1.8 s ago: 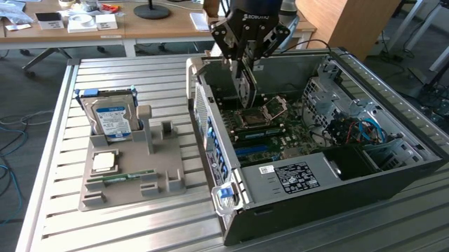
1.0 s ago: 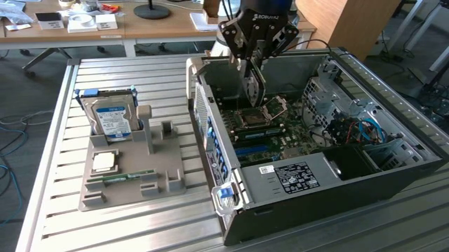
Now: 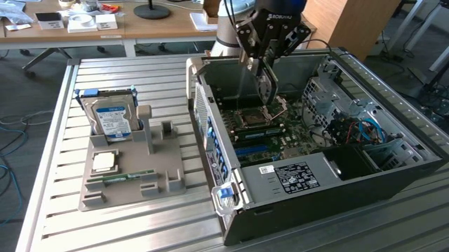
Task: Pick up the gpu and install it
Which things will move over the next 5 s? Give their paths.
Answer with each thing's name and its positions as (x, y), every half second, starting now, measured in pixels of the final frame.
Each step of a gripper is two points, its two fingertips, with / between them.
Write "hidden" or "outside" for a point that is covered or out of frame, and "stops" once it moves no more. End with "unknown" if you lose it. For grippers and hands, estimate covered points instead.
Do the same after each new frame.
graphics card with fan: (265, 76) (271, 75) (278, 74) (283, 73) (288, 72) (293, 71) (296, 71) (297, 71) (297, 71) (298, 71) (302, 70)
gripper: (264, 73)/(256, 73) (271, 72)/(263, 72) (278, 71)/(270, 72) (283, 71)/(276, 71) (289, 70)/(282, 70) (294, 69)/(287, 70) (299, 69)/(292, 69) (300, 69)/(292, 69) (300, 69)/(292, 69) (300, 69)/(293, 69) (304, 69)/(297, 69)

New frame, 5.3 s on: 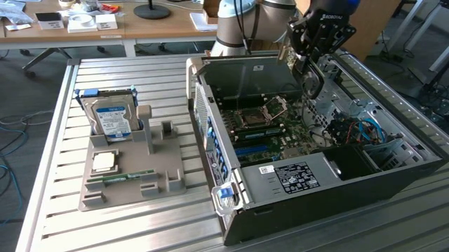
graphics card with fan: (304, 69) (311, 69) (316, 68) (321, 68) (326, 67) (328, 67) stops
gripper: (308, 68)/(300, 69) (313, 68)/(306, 68) (320, 67)/(313, 68) (326, 67)/(319, 67) (330, 67)/(323, 67) (333, 66)/(326, 67) stops

